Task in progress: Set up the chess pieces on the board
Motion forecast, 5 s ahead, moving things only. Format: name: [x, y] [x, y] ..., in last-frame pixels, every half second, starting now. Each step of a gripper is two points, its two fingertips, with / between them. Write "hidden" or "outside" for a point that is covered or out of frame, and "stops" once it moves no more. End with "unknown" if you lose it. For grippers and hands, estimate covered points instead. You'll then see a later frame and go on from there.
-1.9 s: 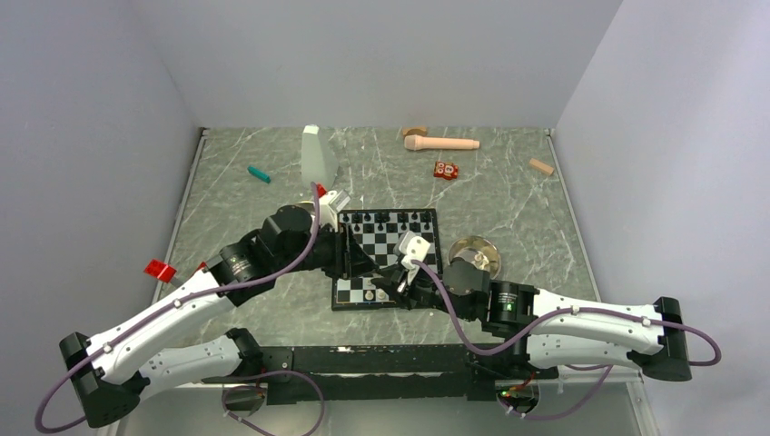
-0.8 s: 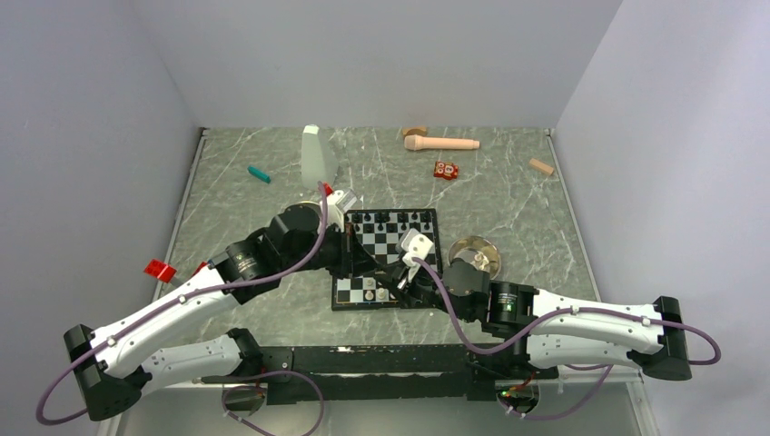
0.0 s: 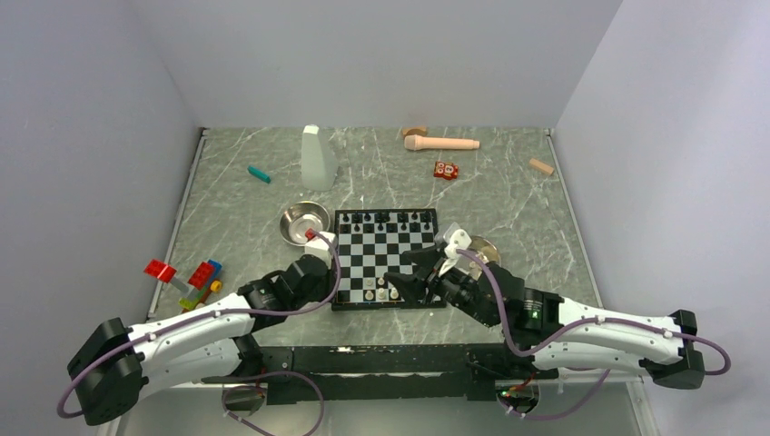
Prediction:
robot's left gripper: [336, 280]/[336, 280] [344, 280]/[344, 280] [343, 287]/[343, 287] [342, 289]/[346, 290] [338, 278]/[351, 282] [335, 252]/[350, 255] [328, 252]/[343, 254] stops
robot's right gripper: [386, 272]/[402, 252] [383, 274]/[401, 256] [383, 274]/[400, 256] [384, 275]/[402, 257] [396, 262]/[424, 249] [449, 233]/[473, 242] [467, 249]/[481, 257] [472, 255]/[483, 261] [474, 254]/[483, 259] [477, 254]/[482, 256] [481, 254]/[482, 255]

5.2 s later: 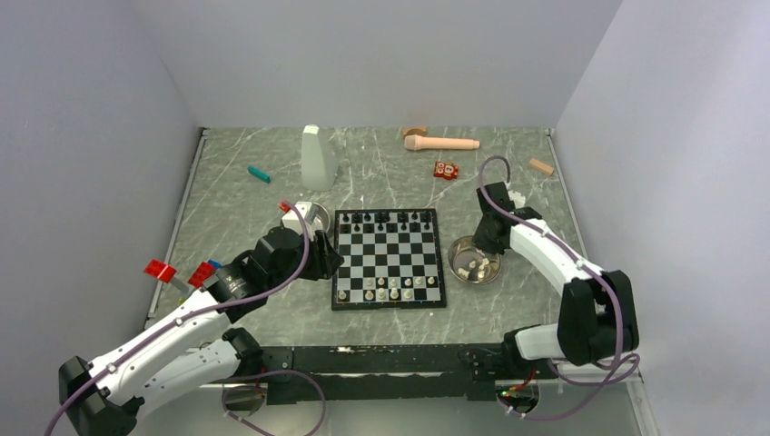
white chess knight: [484, 253] [428, 236] [398, 262] [370, 267] [346, 272] [353, 284] hidden hidden [356, 295] stops
robot's left gripper: [328, 256]/[343, 258] [328, 256]/[343, 257] [321, 258]/[334, 258] [306, 257]/[318, 254] [291, 267]/[302, 262] stops
robot's right gripper: [482, 247]/[483, 248] [430, 233]/[431, 233] [401, 260]/[402, 259] [367, 259]/[368, 259] [349, 273]/[350, 272] [356, 286]/[357, 285] [358, 292]/[359, 292] [357, 292]/[358, 291] stops

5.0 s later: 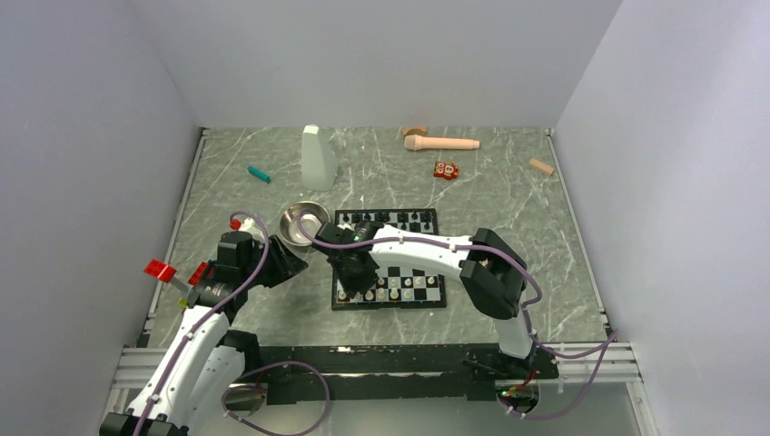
white chess pawn: hidden hidden [473, 265] [473, 265] [473, 265] [473, 265] [461, 246] hidden hidden [343, 278] [343, 281]
robot's left gripper: [295, 269]/[306, 264] [295, 269]/[306, 264] [295, 269]/[306, 263] [295, 269]/[306, 263] [295, 269]/[306, 263] [295, 269]/[306, 263] [296, 262]/[307, 256] [284, 253]/[294, 246] [278, 261]/[286, 253] stops
robot's right gripper: [352, 296]/[360, 292] [362, 267]/[373, 263] [463, 264]/[477, 269] [469, 263]/[481, 267] [470, 263]/[478, 266] [472, 261]/[475, 262] [464, 243]/[466, 243] [364, 247]/[366, 246] [348, 270]/[350, 270] [343, 278]/[345, 277] [343, 279]/[345, 278]

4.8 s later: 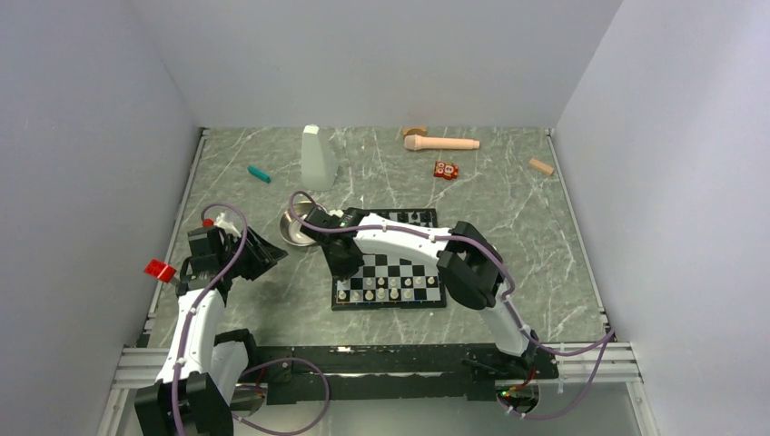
white chess pawn: hidden hidden hidden hidden hidden [481, 273] [481, 273] [481, 273] [469, 268] [447, 259] [420, 269]
robot's right gripper: [343, 279]/[345, 278] [343, 280]/[344, 279] [342, 282]/[346, 280] [344, 274]/[355, 271] [457, 258]/[468, 261] [483, 265]/[493, 269] [480, 268]/[489, 271] [481, 271]/[486, 273] [483, 270]/[485, 271] [460, 250]/[462, 251] [418, 267]/[420, 267]

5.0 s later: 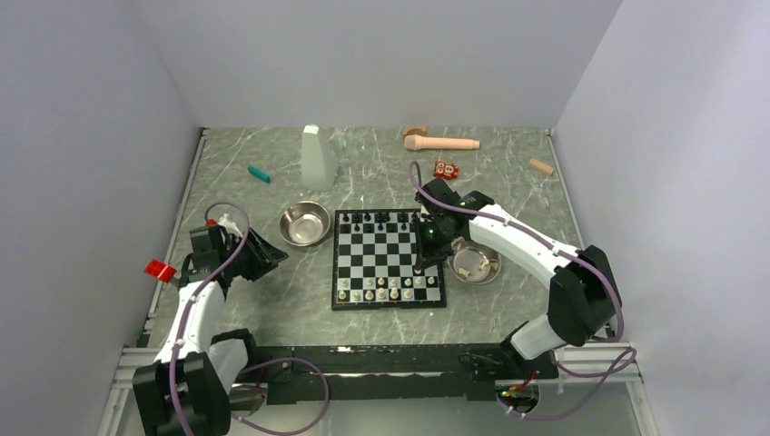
white chess pawn: [417, 271] [416, 270] [398, 264] [366, 265] [355, 276] [356, 278] stops
robot's right gripper: [418, 267]/[420, 267] [419, 269]/[421, 269] [397, 261]/[399, 260] [362, 261]/[364, 261] [356, 276]/[357, 275] [357, 277]/[359, 277] [358, 280]/[360, 279] [357, 281]/[359, 280] [354, 281]/[359, 280] [353, 282]/[361, 279] [359, 253]/[370, 251]

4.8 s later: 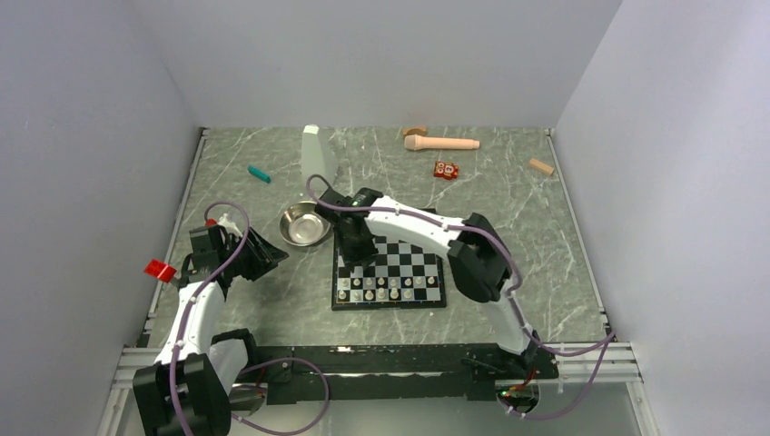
white chess piece: hidden [486, 265] [486, 265] [484, 265] [481, 261] [477, 256] [457, 245] [418, 254] [397, 254] hidden hidden
robot's left gripper: [277, 263]/[286, 254] [277, 263]/[286, 254] [277, 263]/[286, 255] [277, 263]/[286, 255] [277, 263]/[286, 255] [277, 263]/[286, 255] [280, 260]/[289, 252] [302, 236]/[313, 233] [334, 239]/[344, 238] [331, 234]/[342, 232] [294, 233]/[306, 228]
robot's right gripper: [354, 270]/[363, 267] [429, 236]/[442, 239] [476, 260]/[490, 266] [477, 262]/[487, 266] [479, 261]/[483, 262] [480, 260]/[483, 261] [456, 241]/[458, 242] [399, 267]/[401, 265] [395, 260]/[397, 258] [398, 244]/[401, 243] [401, 251]/[403, 250]

